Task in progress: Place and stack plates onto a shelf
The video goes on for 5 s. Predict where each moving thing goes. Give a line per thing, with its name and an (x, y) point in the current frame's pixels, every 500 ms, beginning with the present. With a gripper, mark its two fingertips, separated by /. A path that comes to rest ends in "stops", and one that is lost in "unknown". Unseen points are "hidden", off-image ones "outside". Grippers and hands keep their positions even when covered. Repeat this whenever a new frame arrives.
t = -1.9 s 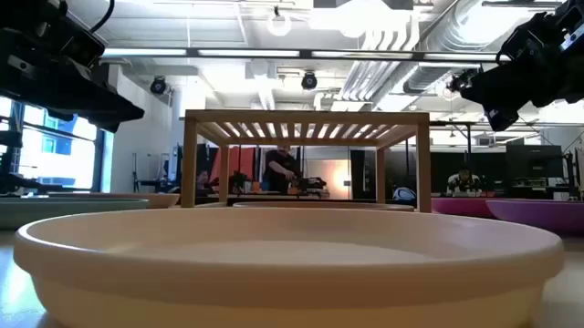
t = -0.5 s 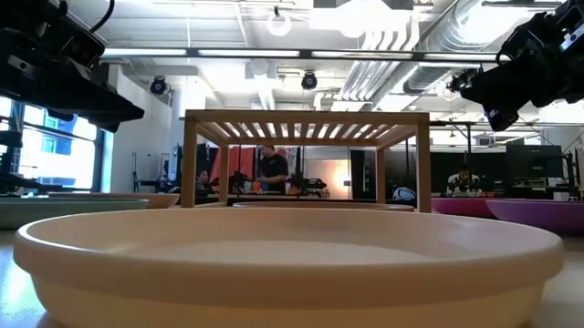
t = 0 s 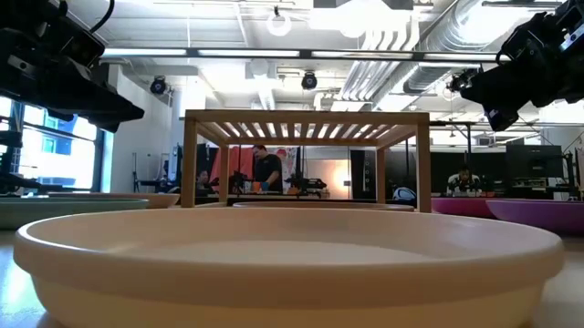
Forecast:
robot's left gripper: (141, 114)/(131, 108) (141, 113)/(130, 108) (141, 114)/(131, 107) (141, 112)/(133, 101) (153, 78)/(146, 64) (161, 74)/(157, 61) (163, 70)/(161, 57) (162, 56)/(161, 43) outside outside (169, 6)/outside
robot's right gripper: (470, 85)/(463, 94) (470, 85)/(463, 94) (470, 85)/(463, 94) (470, 85)/(463, 94) (467, 86)/(462, 96) (461, 89)/(457, 99) (455, 67)/(451, 78) (453, 36)/(451, 47) (468, 23)/(469, 31) (480, 70)/(484, 75) (481, 112)/(485, 115)

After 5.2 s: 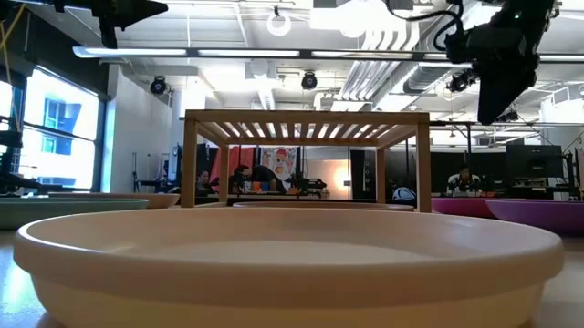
magenta plate: (493, 208) (493, 208) (493, 208) (493, 208) (494, 208) (496, 208) (501, 197) (506, 185) (504, 155) (479, 111) (412, 77)
robot's right gripper: (480, 125)/(484, 127) (479, 145)/(484, 145) (483, 170)/(490, 168) (490, 197)/(496, 194) (492, 212)/(499, 209) (497, 223)/(504, 219) (496, 216)/(497, 216) (483, 182)/(484, 182) (468, 142)/(468, 142) (451, 101)/(451, 101) (398, 66)/(398, 66)

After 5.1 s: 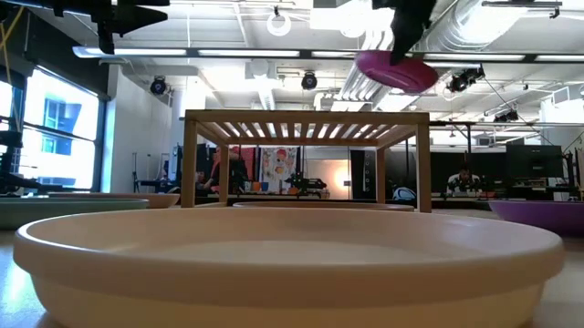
magenta plate: (397, 71) (373, 87) (362, 101) (359, 104) stops
robot's left gripper: (169, 15)/(171, 4) (169, 15)/(171, 4) (169, 16)/(171, 4) (169, 18)/(171, 7) (169, 18)/(171, 7) (168, 44)/(171, 34) (153, 72)/(155, 64) (113, 115)/(117, 111) (109, 148)/(115, 146) (114, 175)/(120, 176) (117, 192)/(122, 194)
robot's right gripper: (390, 66)/(390, 66) (370, 90)/(370, 90) (363, 99)/(363, 99) (357, 103)/(357, 103) (355, 103)/(355, 103) (343, 52)/(345, 55) (340, 3)/(344, 10) outside/(343, 6) stops

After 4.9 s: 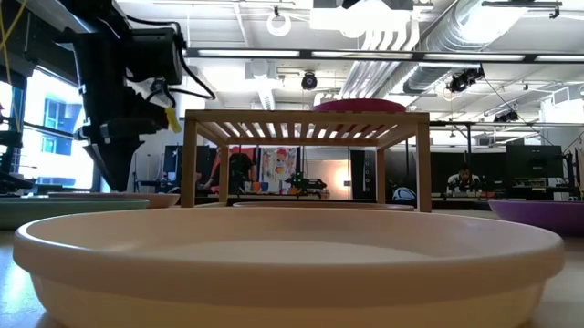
peach plate: (114, 201) (114, 201) (107, 201) (101, 192) (116, 160) (147, 114) (182, 70) (217, 52) (242, 66) (259, 56) (268, 50)
robot's left gripper: (118, 189)/(123, 191) (115, 205)/(119, 209) (116, 206)/(116, 207) (113, 192)/(113, 193) (132, 144)/(132, 144) (162, 92)/(162, 92) (178, 55)/(178, 55) (207, 46)/(207, 46) (222, 73)/(222, 73) (244, 62)/(244, 62) (244, 59)/(244, 59)
robot's right gripper: outside/(344, 6) outside/(344, 6) outside/(344, 6) outside/(344, 6) (339, 1)/(345, 9) (337, 1)/(342, 8) outside outside (321, 16)/(329, 22) (319, 25)/(327, 32) (311, 36)/(320, 42)

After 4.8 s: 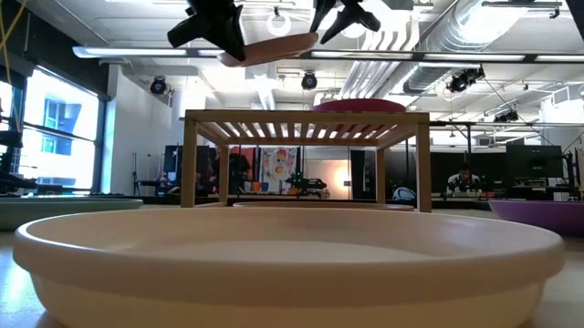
peach plate: (268, 50) (269, 49) (275, 44) (279, 41) (285, 43) (293, 52) (309, 61) (327, 69) (346, 78) (357, 92) (357, 99)
robot's left gripper: (244, 59)/(244, 59) (247, 56)/(247, 56) (249, 54)/(249, 54) (249, 54)/(248, 55) (251, 53)/(248, 58) (250, 48)/(248, 54) (251, 41)/(249, 46) (250, 49)/(250, 53) (246, 60)/(246, 64) (245, 66)/(246, 70) (244, 69)/(245, 73)
robot's right gripper: (311, 36)/(320, 42) (311, 36)/(320, 43) (315, 39)/(316, 40) (316, 41)/(317, 41) (320, 43)/(320, 43) (331, 50)/(331, 50) (348, 54)/(348, 54) (368, 64)/(368, 64) (373, 82)/(373, 82) (385, 93)/(385, 93) (384, 98)/(384, 98)

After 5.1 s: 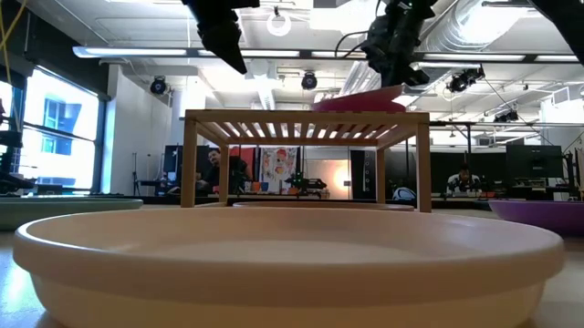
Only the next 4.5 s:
robot's left gripper: (244, 69)/(245, 73) (244, 69)/(245, 73) (244, 69)/(245, 73) (244, 69)/(245, 73) (236, 73)/(237, 76) (212, 84)/(213, 86) (212, 88)/(213, 89) (210, 90)/(213, 88) (207, 85)/(212, 82) (207, 83)/(211, 79)
robot's right gripper: (384, 98)/(384, 98) (383, 98)/(383, 98) (381, 99)/(383, 100) (377, 92)/(383, 96) (375, 42)/(382, 49) outside/(380, 0) outside outside outside outside

